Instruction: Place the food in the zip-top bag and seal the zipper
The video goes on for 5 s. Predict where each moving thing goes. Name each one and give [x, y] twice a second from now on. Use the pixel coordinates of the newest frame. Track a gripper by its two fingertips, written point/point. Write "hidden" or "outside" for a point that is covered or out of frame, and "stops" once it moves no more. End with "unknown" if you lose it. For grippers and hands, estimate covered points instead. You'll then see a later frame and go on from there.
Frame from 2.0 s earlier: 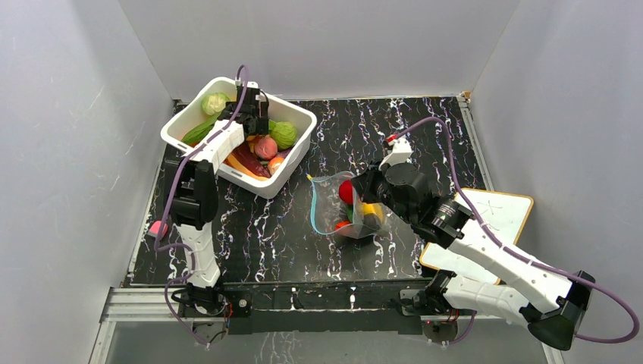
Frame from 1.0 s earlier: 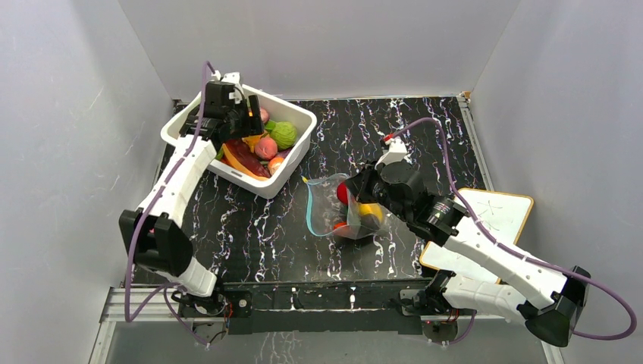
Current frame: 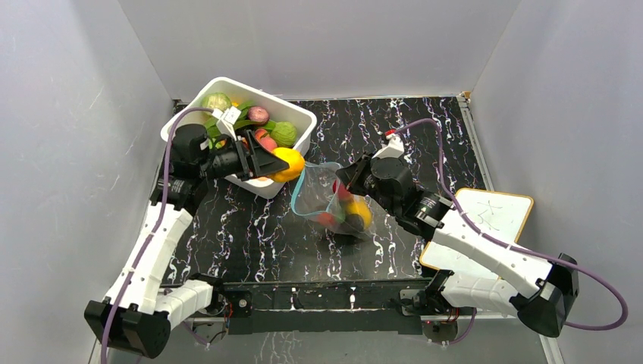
clear zip-top bag with blue zipper: [333, 200] [318, 199] [316, 200] [315, 200] [317, 199] [322, 200] [330, 197] [344, 194] [339, 199] [336, 200] [335, 202]
yellow bell pepper: [286, 165] [295, 177] [298, 181] [307, 193] [309, 197] [314, 199] [324, 196] [342, 191] [337, 196] [331, 197] [326, 202]
red apple: [342, 189] [324, 185] [325, 188] [325, 186] [324, 184] [329, 186] [337, 186] [352, 189] [347, 191] [343, 186] [339, 186]
yellow mango: [358, 213] [339, 208] [340, 214] [340, 211] [340, 209] [345, 210] [352, 210] [371, 210] [366, 215] [362, 210] [358, 208]
dark round fruit: [353, 223] [335, 219] [333, 225] [333, 222] [335, 220] [339, 222] [347, 222] [361, 220] [354, 225] stops
orange-red fruit with green top: [328, 218] [310, 216] [309, 217] [307, 216] [309, 217] [313, 218] [322, 215] [337, 210] [330, 214] [329, 216] [328, 221]
robot's left gripper: [278, 167]/[287, 165] [289, 181]/[294, 175] [292, 185]/[299, 178] [288, 180]/[299, 173] [273, 169]/[290, 165] [277, 189]/[290, 185] [300, 198]/[302, 197] [319, 181]/[319, 181] [296, 172]/[312, 170] [250, 132]/[282, 132] [248, 138]/[272, 137]
robot's right gripper: [338, 171]/[338, 171] [330, 169]/[330, 169] [327, 171]/[327, 171] [326, 168]/[326, 168] [329, 167]/[329, 167] [331, 165]/[331, 165] [334, 169]/[334, 169] [358, 160]/[358, 160] [352, 171]/[352, 171] stops

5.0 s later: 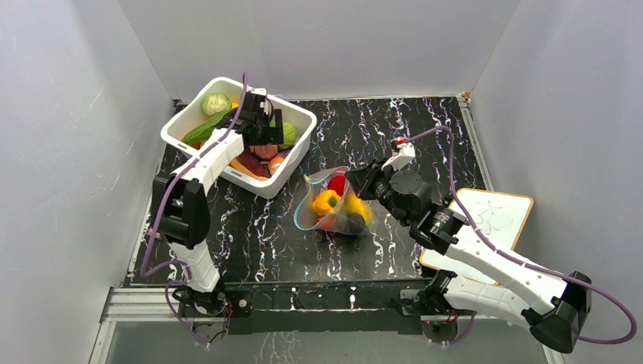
clear zip-top bag with blue zipper: [335, 202] [336, 202] [336, 202] [335, 203] [334, 201] [333, 202] [332, 203] [328, 206] [323, 209] [324, 208] [331, 206]
pink peach: [265, 148] [265, 148] [265, 148] [265, 136] [274, 148] [286, 165] [300, 186] [307, 199] [307, 207] [303, 209] [309, 213]
yellow mango: [358, 208] [359, 208] [360, 208] [359, 209] [359, 207] [358, 209] [357, 210] [353, 213] [346, 218] [351, 216] [355, 212]
dark round fruit: [355, 223] [355, 223] [356, 223] [355, 225] [354, 223] [353, 224] [352, 225] [347, 228] [339, 232] [343, 230] [350, 227]
robot's left gripper: [253, 140]/[279, 139] [259, 149]/[281, 149] [261, 149]/[278, 150] [259, 137]/[278, 138] [274, 153]/[289, 155] [289, 173]/[298, 174] [304, 197]/[310, 197] [314, 200]/[322, 200] [315, 196]/[329, 196] [303, 185]/[320, 187] [280, 180]/[300, 183]
robot's right gripper: [347, 172]/[347, 172] [347, 173]/[347, 173] [347, 174]/[347, 174] [345, 174]/[345, 174] [343, 172]/[343, 172] [340, 173]/[340, 173] [338, 173]/[338, 173] [330, 177]/[330, 177] [330, 177]/[330, 177] [334, 176]/[334, 176] [343, 174]/[343, 174]

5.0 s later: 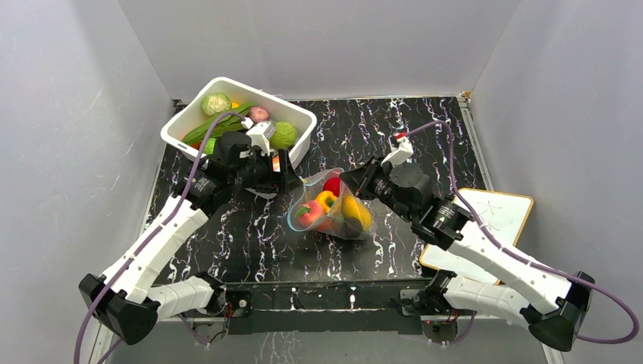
bumpy green custard apple: [211, 148] [211, 148] hidden hidden [211, 148] [213, 148] [218, 147] [225, 144] [258, 150] [278, 158] [306, 183]
robot's left gripper: [284, 181]/[303, 183] [262, 155]/[283, 159] [231, 145]/[249, 146] [211, 138]/[235, 139] [201, 140]/[227, 140] [202, 146]/[227, 147] [206, 148]/[224, 148] [209, 139]/[227, 138] [232, 146]/[249, 143] [264, 153]/[274, 150] [291, 172]/[298, 171]

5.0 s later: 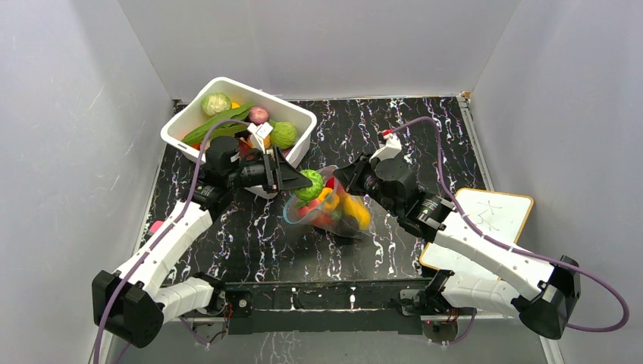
clear zip-top bag with blue zipper: [329, 205] [320, 203] [328, 204] [323, 211] [326, 238] [326, 234] [325, 226] [326, 225] [327, 223] stops
yellow bell pepper: [325, 201] [320, 199] [328, 200] [318, 204] [315, 244] [314, 239] [314, 228] [314, 229] [314, 232] stops
pink peach: [310, 210] [299, 207] [306, 211] [303, 217] [329, 258] [326, 256] [318, 248] [323, 243] [330, 239] [336, 234] [342, 230]
bumpy green custard apple: [308, 185] [312, 187] [316, 198] [329, 208] [337, 231] [334, 223] [331, 210] stops
red apple: [331, 187] [323, 183] [332, 188] [326, 190] [306, 227] [304, 221] [305, 208] [303, 214] [300, 219] [298, 225] [296, 230]
yellow mango: [356, 212] [344, 210] [359, 210] [352, 215] [343, 221] [344, 219] [347, 216] hidden hidden hidden hidden
orange-red fruit with green top: [323, 220] [313, 218] [323, 219] [319, 226] hidden hidden hidden hidden hidden hidden [333, 248]
robot's left gripper: [305, 184]/[311, 183] [309, 188]/[316, 186] [309, 190]/[321, 188] [292, 178]/[304, 191] [283, 197]/[288, 222] [289, 217]/[287, 241] [297, 218]/[295, 235] [297, 220]/[295, 235] [301, 223]/[300, 232] [302, 223]/[302, 223] [305, 218]/[305, 218]
robot's right gripper: [335, 171]/[335, 171] [329, 169]/[329, 169] [329, 171]/[329, 171] [333, 184]/[333, 184] [333, 200]/[333, 200] [334, 192]/[334, 192] [328, 185]/[328, 185] [327, 183]/[327, 183] [327, 182]/[327, 182] [332, 179]/[335, 177] [340, 196]/[349, 186]

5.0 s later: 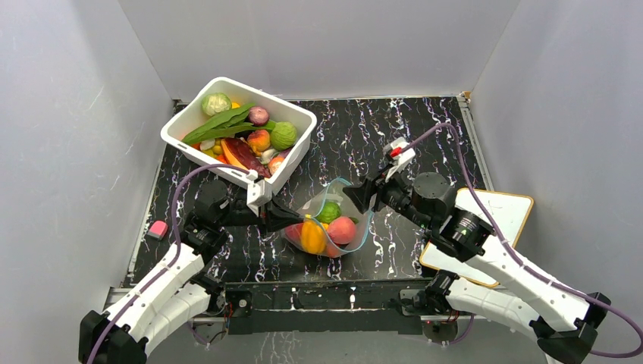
robot's right gripper: [344, 187]/[357, 178] [329, 210]/[333, 198] [314, 210]/[316, 200] [307, 212]/[307, 209] [308, 212]/[308, 212] [307, 213]/[307, 212] [312, 212]/[312, 211] [318, 215]/[318, 214] [308, 213]/[308, 213] [308, 211]/[308, 211] [316, 214]/[317, 213]

